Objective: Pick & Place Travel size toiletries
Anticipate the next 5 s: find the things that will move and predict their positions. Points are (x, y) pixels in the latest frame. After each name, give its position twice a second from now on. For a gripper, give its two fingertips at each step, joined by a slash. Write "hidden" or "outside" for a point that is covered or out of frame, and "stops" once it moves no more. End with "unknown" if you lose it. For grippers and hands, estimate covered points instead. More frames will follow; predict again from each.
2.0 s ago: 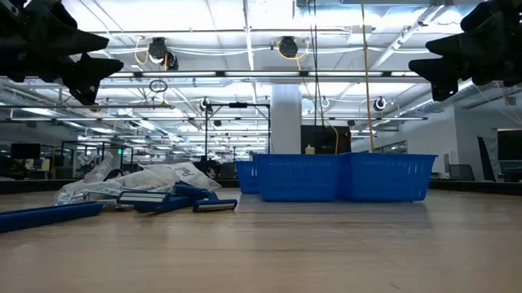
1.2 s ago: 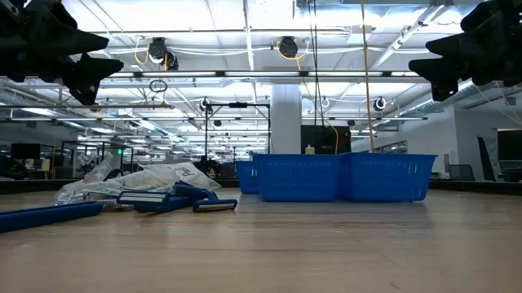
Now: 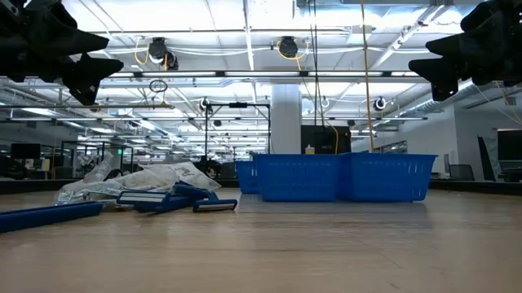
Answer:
robot's left gripper: (125, 62)/(110, 43) (125, 62)/(110, 43) (125, 62)/(110, 43) (125, 63)/(110, 43) (125, 63)/(110, 43) (125, 63)/(110, 43) (128, 42)/(115, 26) (132, 45)/(128, 30) (133, 107)/(144, 97) (145, 155)/(159, 145) (156, 172)/(170, 162)

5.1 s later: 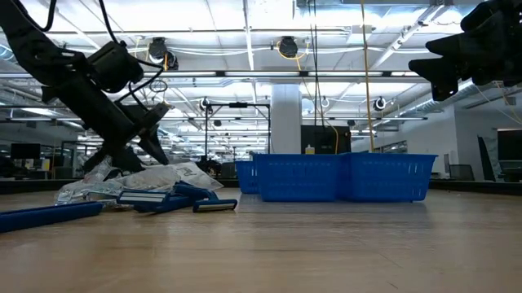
white vanity pack: (168, 175) (190, 134) (219, 116) (255, 133) (269, 139) hidden hidden hidden hidden hidden hidden
white vanity pack: (193, 177) (194, 178) (194, 179) (194, 179) (194, 179) (194, 179) (194, 179) (194, 179) (197, 181) (207, 147) (219, 110)
robot's left gripper: (157, 173)/(170, 164) (175, 150)/(176, 149) (214, 83)/(214, 82) (254, 121)/(254, 121) (261, 123)/(261, 123) (259, 136)/(269, 130) (233, 120)/(247, 114) (173, 149)/(187, 147) (174, 184)/(186, 185) (184, 173)/(185, 173) (218, 104)/(218, 103)

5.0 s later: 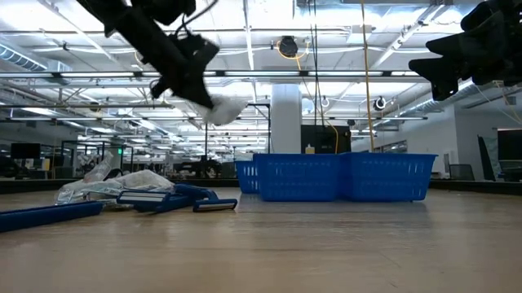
white vanity pack: (219, 110) (250, 125) (282, 139) (282, 146) (282, 146) (271, 155) stops
white vanity pack: (143, 181) (143, 181) (143, 181) (143, 181) (143, 181) (143, 181) (143, 181) (144, 182) (150, 181) (201, 140) (255, 134)
robot's left gripper: (218, 104)/(218, 103) (246, 111)/(246, 111) (279, 132)/(279, 132) (271, 143)/(271, 143) (272, 143)/(272, 143) (260, 142)/(268, 143) (180, 120)/(194, 122) (138, 179)/(156, 180) (150, 179)/(158, 179) (200, 139)/(200, 139) (257, 125)/(257, 125)

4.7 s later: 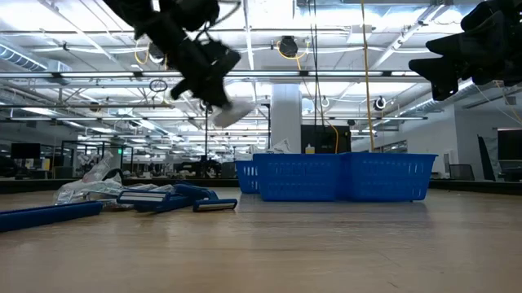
white vanity pack: (232, 113) (270, 148) (273, 155) (255, 152) (258, 152) (266, 153) (273, 154) stops
robot's left gripper: (234, 106)/(235, 106) (266, 150)/(266, 149) (265, 168)/(265, 168) (256, 128)/(266, 124) (220, 99)/(235, 94) (214, 142)/(233, 139) (245, 154)/(260, 149) (240, 128)/(254, 123) (128, 125)/(150, 125) (31, 153)/(68, 162) (74, 164)/(110, 164)

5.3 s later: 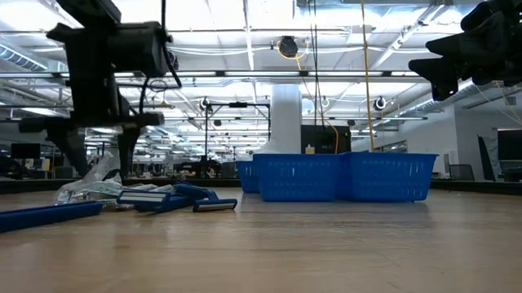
wrapped red toothbrush: (99, 173) (104, 175) (102, 176) (89, 178) (74, 180) (69, 181) (67, 181) (68, 181) (72, 181) (72, 181) (84, 179)
wrapped teal toothbrush: (88, 190) (86, 190) (78, 191) (62, 192) (55, 192) stops
robot's left gripper: (84, 181)/(122, 179) (96, 197)/(130, 197) (102, 188)/(134, 187) (58, 187)/(100, 188) (42, 174)/(83, 179) (38, 167)/(78, 173) (24, 173)/(66, 181) (45, 189)/(69, 192) (65, 186)/(74, 187) (62, 188)/(72, 189) (90, 159)/(92, 159)

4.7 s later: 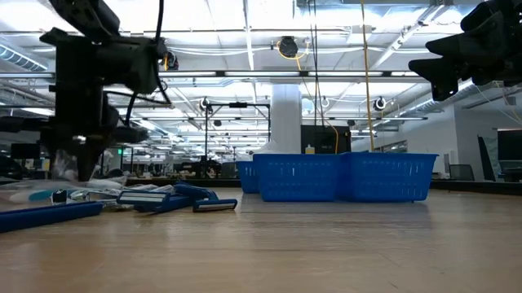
wrapped red toothbrush: (73, 181) (91, 177) (100, 177) (96, 180) (96, 181) (96, 181) (97, 180) (128, 157) (204, 103) (280, 49) (311, 49)
robot's left gripper: (70, 183)/(79, 184) (92, 156)/(98, 156) (96, 162)/(98, 162) (84, 165)/(102, 168) (88, 168)/(114, 171) (82, 175)/(97, 177) (79, 176)/(93, 178) (112, 144)/(112, 144) (197, 67)/(197, 67) (258, 50)/(258, 50) (295, 54)/(295, 54)
robot's right gripper: (427, 59)/(414, 73) (427, 59)/(413, 73) (427, 59)/(413, 73) (427, 59)/(413, 73) (427, 59)/(413, 73) (427, 59)/(413, 73) (427, 59)/(413, 73) (427, 59)/(413, 73) (427, 59)/(413, 73) (427, 59)/(413, 73) (426, 48)/(412, 65)

